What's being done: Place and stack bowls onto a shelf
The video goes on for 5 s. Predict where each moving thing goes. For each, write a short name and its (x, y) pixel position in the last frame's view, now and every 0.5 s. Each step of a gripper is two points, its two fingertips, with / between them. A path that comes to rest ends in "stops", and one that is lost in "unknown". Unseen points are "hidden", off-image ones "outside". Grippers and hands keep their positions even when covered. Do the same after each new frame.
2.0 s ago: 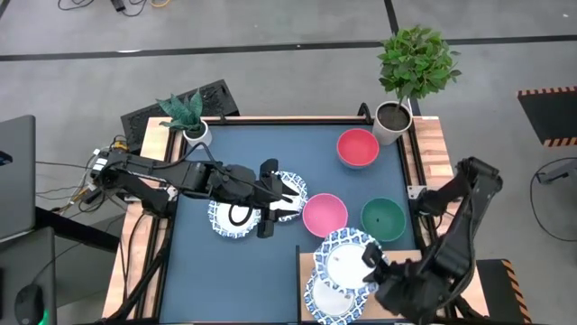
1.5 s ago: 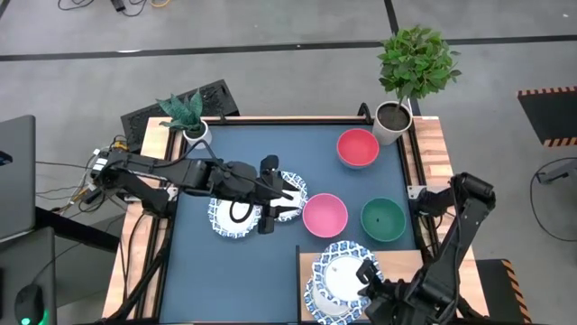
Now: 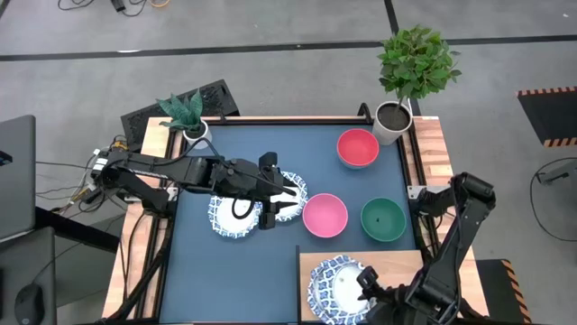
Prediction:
robot's left gripper: (296, 188)/(296, 203) (297, 188)/(297, 204) (300, 201)/(298, 217) (302, 207)/(298, 223) (302, 212)/(295, 228) (290, 157)/(289, 169) (245, 147)/(248, 158) (238, 152)/(240, 162) (236, 157)/(238, 167) stops
robot's right gripper: (370, 316)/(359, 300) (376, 314)/(367, 294) (377, 298)/(366, 277) (439, 293)/(413, 269) (489, 283)/(460, 257) (413, 206)/(404, 181) (362, 152)/(368, 138) (305, 170)/(308, 157) (289, 172)/(292, 163) (291, 180)/(297, 172) (294, 181)/(300, 172)

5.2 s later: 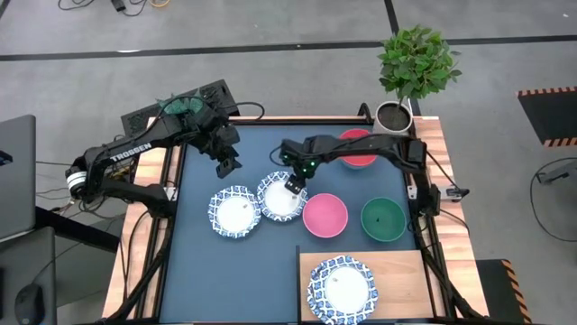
blue patterned paper plate: (282, 196) (283, 195) (282, 183) (289, 166) (325, 209) (349, 262) (344, 279) (342, 289) stops
robot's right gripper: (294, 185)/(301, 176) (298, 182)/(300, 180) (298, 176)/(298, 176) (308, 154)/(308, 154) (346, 198)/(346, 197) (373, 251)/(373, 251) (371, 271)/(372, 271) (363, 279)/(365, 278) (361, 284)/(370, 279) (378, 279)/(387, 276) (387, 281)/(391, 280)

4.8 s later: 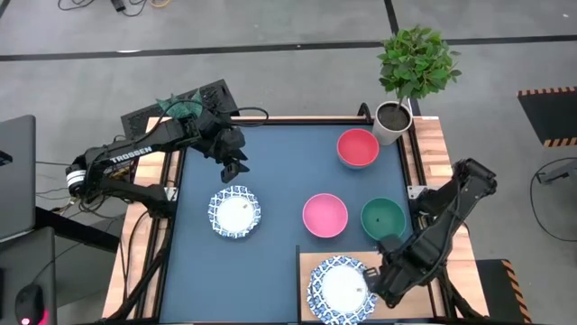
blue patterned paper plate: (342, 290) (342, 290) (338, 290) (334, 290) (330, 290) (330, 290) (330, 290) (331, 291) (329, 289) (326, 286) (324, 281)
blue patterned paper plate: (341, 290) (341, 290) (338, 290) (334, 290) (330, 290) (330, 290) (330, 290) (331, 291) (329, 290) (326, 288) (324, 286)
blue patterned paper plate: (342, 290) (342, 290) (338, 291) (334, 291) (329, 291) (329, 291) (329, 291) (330, 292) (329, 289) (326, 284) (325, 277)
robot's right gripper: (391, 280)/(396, 278) (376, 281)/(380, 280) (373, 279)/(377, 277) (365, 285)/(368, 283) (358, 281)/(361, 280) (356, 296)/(369, 288) (351, 298)/(366, 291) (358, 291)/(362, 290) (359, 291)/(359, 290) (355, 283)/(356, 283) (352, 278)/(353, 277)

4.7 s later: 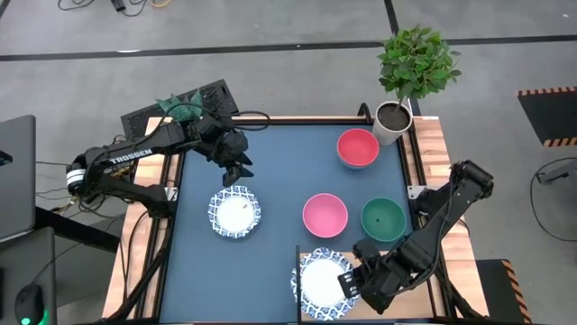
robot's left gripper: (252, 165)/(253, 175) (252, 165)/(253, 175) (256, 169)/(257, 178) (261, 209)/(260, 216) (266, 244)/(264, 254) (278, 268)/(278, 275) (282, 277)/(283, 279) (285, 272)/(285, 272) (288, 276)/(288, 276) (297, 282)/(297, 282) (297, 282)/(297, 282)
robot's right gripper: (353, 284)/(354, 283) (351, 274)/(352, 274) (347, 277)/(348, 277) (347, 276)/(348, 276) (347, 280)/(348, 280) (348, 282)/(348, 282) (353, 283)/(354, 283) (353, 283)/(353, 283) (353, 283)/(353, 282) (351, 282)/(352, 282) (365, 290)/(365, 290)

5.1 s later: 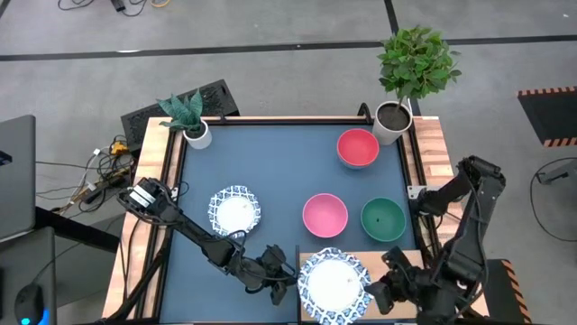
robot's left gripper: (297, 282)/(297, 282) (298, 282)/(298, 282) (301, 276)/(301, 276) (301, 275)/(301, 275) (302, 273)/(302, 273) (294, 267)/(294, 267) (255, 230)/(255, 230) (209, 198)/(210, 198) (198, 194)/(203, 198) stops
robot's right gripper: (367, 291)/(367, 291) (360, 296)/(360, 296) (358, 295)/(359, 295) (359, 291)/(364, 290) (358, 294)/(368, 291) (362, 280)/(370, 276) (357, 273)/(365, 267) (333, 215)/(341, 209) (279, 187)/(285, 181) (259, 191)/(267, 183) (253, 201)/(261, 193)

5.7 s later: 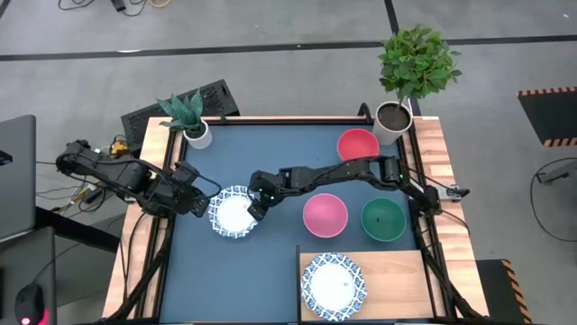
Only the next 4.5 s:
blue patterned paper plate: (234, 211) (236, 217) (252, 200) (281, 189) (323, 214) (343, 265) (336, 279) (335, 287) stops
robot's left gripper: (198, 190)/(204, 195) (199, 189)/(205, 193) (199, 186)/(206, 191) (201, 182)/(207, 187) (204, 182)/(210, 186) (207, 183)/(213, 187) stops
robot's right gripper: (253, 208)/(260, 200) (257, 207)/(257, 207) (265, 196)/(265, 196) (306, 167)/(306, 167) (354, 199)/(354, 199) (374, 249)/(374, 249) (363, 267)/(363, 267) (361, 273)/(361, 273) (360, 277)/(364, 271) (365, 245)/(372, 238)

